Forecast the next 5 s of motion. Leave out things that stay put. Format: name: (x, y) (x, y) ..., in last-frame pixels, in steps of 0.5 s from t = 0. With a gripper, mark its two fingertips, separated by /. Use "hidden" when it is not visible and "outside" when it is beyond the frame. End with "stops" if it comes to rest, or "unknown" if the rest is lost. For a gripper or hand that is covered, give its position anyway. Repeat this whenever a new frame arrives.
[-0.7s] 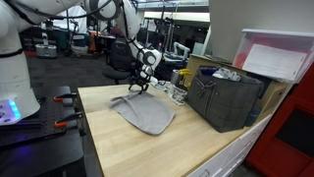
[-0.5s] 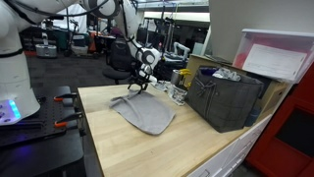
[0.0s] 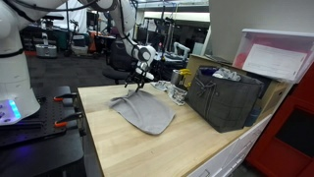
gripper: (136, 92)/(126, 88) (132, 92)/(123, 88) (133, 89)/(123, 86) (135, 93)/(125, 90) (134, 93)/(125, 90) (136, 90)/(127, 88) (144, 85)/(135, 84) (150, 86)/(140, 84) (150, 83)/(139, 80) (137, 82)/(126, 77) (125, 83)/(116, 76)

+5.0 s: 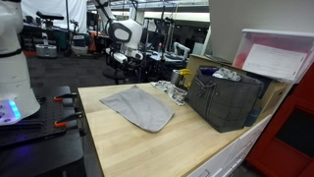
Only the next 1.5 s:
gripper: (125, 83)/(116, 76) (129, 70)/(123, 66) (135, 56)/(129, 56) (135, 52)/(130, 53)

